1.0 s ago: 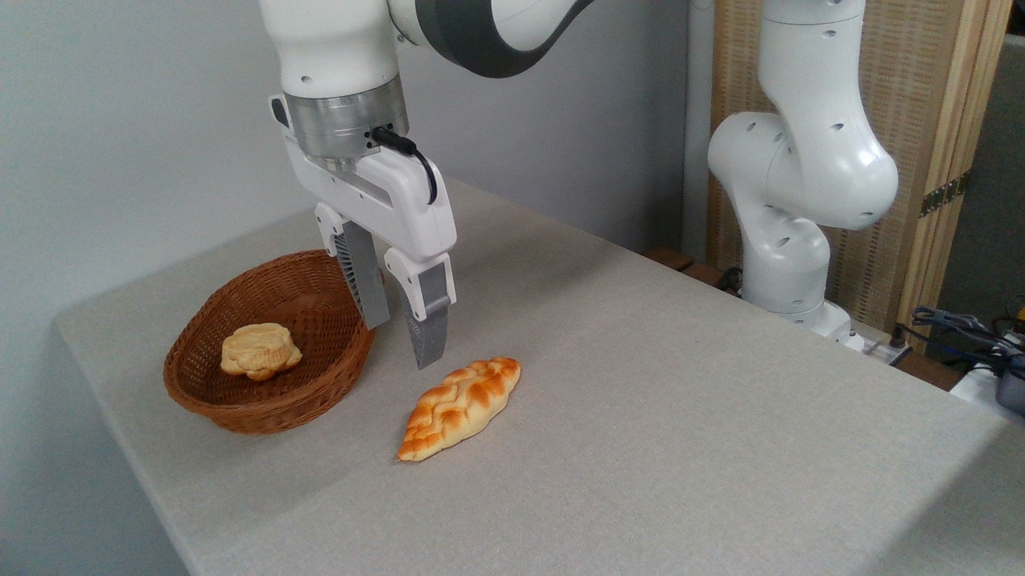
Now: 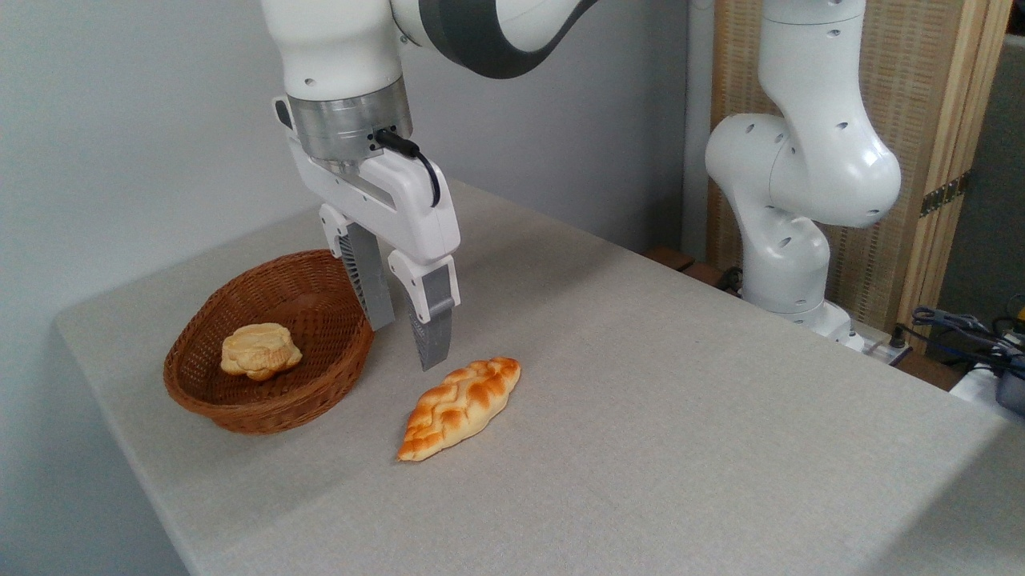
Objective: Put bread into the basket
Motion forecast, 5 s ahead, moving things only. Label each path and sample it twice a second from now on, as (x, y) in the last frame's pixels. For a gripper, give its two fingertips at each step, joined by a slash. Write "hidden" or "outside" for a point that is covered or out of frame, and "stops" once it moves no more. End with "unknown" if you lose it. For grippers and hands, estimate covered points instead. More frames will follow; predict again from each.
braided golden bread: (460, 408) (460, 408) (460, 408) (460, 408) (460, 408) (459, 408) (452, 401) (423, 373) (348, 308) (292, 294) (287, 316)
robot gripper: (383, 326)/(434, 365) (404, 334)/(456, 374) (431, 368)/(484, 408) (431, 380)/(482, 419) (434, 391)/(484, 428) (436, 394)/(482, 428) (433, 390)/(471, 417) (405, 356)/(440, 382) (332, 288)/(364, 311) (277, 274)/(309, 298) (263, 292)/(306, 319)

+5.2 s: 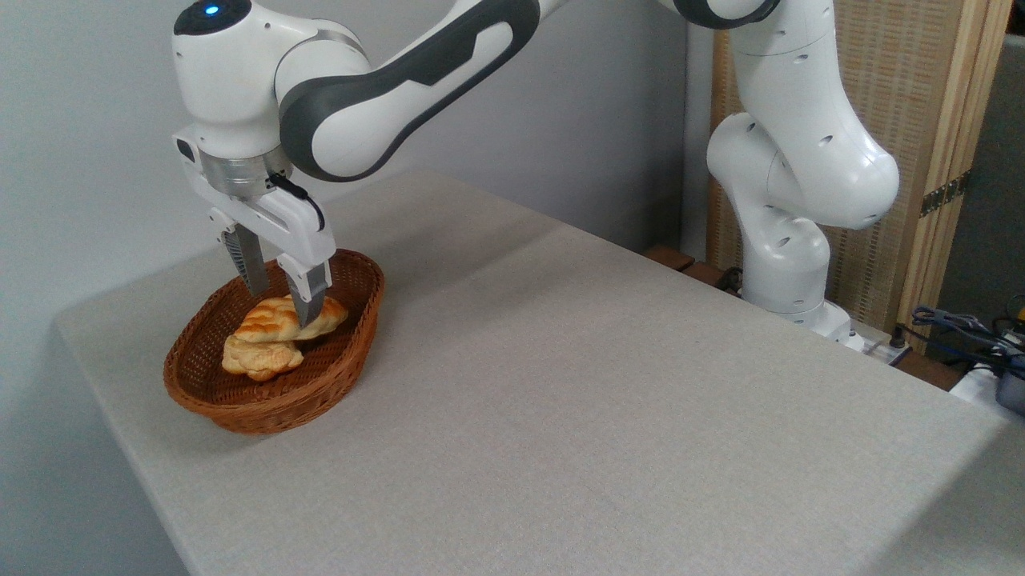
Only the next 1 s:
braided golden bread: (290, 320) (297, 329) (304, 337)
robot gripper: (259, 294)/(309, 323) (292, 308)/(346, 341) (325, 322)/(382, 360)

